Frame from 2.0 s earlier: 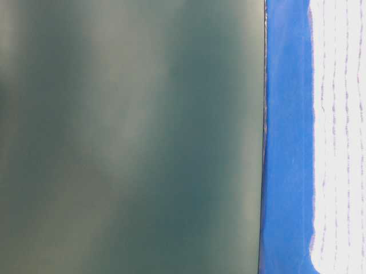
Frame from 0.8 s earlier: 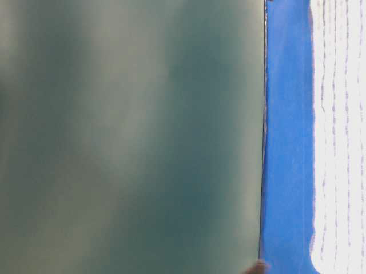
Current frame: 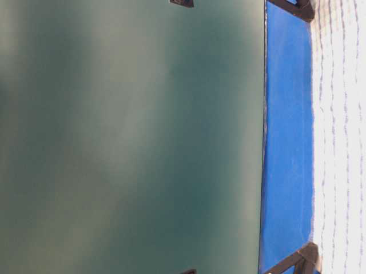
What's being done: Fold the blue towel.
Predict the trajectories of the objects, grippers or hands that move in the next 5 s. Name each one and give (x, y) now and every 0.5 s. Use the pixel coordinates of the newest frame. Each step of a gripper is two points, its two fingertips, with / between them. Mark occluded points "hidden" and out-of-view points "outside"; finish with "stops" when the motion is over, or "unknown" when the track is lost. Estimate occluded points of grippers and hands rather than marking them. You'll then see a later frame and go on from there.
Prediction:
white towel with blue stripes: (340, 137) (339, 136) (339, 136) (339, 137) (346, 113) (355, 82) (365, 51) (365, 51) (365, 52) (365, 58) (357, 76)
right gripper: (309, 21)/(313, 17) (311, 11)/(315, 8) outside outside outside outside outside outside outside outside outside

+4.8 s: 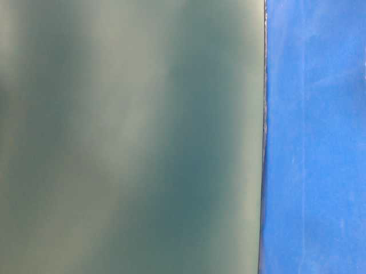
white towel with blue stripes: (365, 66) (342, 94) (318, 123) (304, 130) (304, 107) (304, 80) (306, 46) hidden (321, 64) (324, 81) (329, 93)
left gripper: outside outside outside outside outside (243, 63)/(252, 68) (252, 0)/(262, 0) outside (365, 15)/(365, 18) (365, 87)/(365, 92) (365, 129)/(365, 144)
right gripper: outside outside outside outside outside (195, 76)/(198, 73) (196, 80)/(198, 77) outside (236, 93)/(239, 90) (241, 115)/(244, 111) (242, 124)/(246, 121)

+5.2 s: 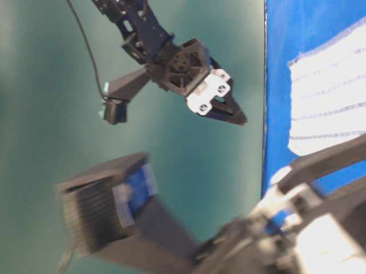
white towel with blue stripes: (331, 97) (331, 97) (331, 97) (331, 97) (331, 97) (331, 97) (331, 97) (331, 98) (321, 97) (313, 96) (320, 94)
left gripper: (365, 137)/(365, 160) (230, 214)/(239, 239) outside (156, 240)/(162, 243) (194, 186)/(201, 188) (277, 141)/(282, 144) (298, 138)/(303, 140) (296, 142)/(300, 144) (279, 137)/(283, 140) (262, 137)/(266, 140) (273, 133)/(278, 136)
right gripper: (242, 124)/(246, 121) (183, 77)/(187, 74) outside (160, 7)/(166, 6) (199, 28)/(204, 25) (276, 60)/(281, 58) (296, 74)/(301, 72) (296, 72)/(300, 70) (277, 64)/(281, 61) (257, 63)/(261, 60) (266, 54)/(270, 50)

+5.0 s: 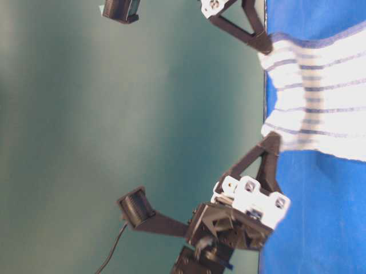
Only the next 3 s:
white towel with blue stripes: (320, 94) (332, 94) (352, 91) stops
left gripper: (273, 133)/(278, 136) (304, 154)/(312, 158) (365, 166)/(365, 173) (365, 168)/(365, 179) (308, 179)/(331, 193) (224, 216)/(234, 247) outside
right gripper: (266, 54)/(271, 50) (317, 29)/(323, 24) (357, 14)/(365, 10) (365, 13)/(365, 9) (337, 15)/(350, 4) outside outside

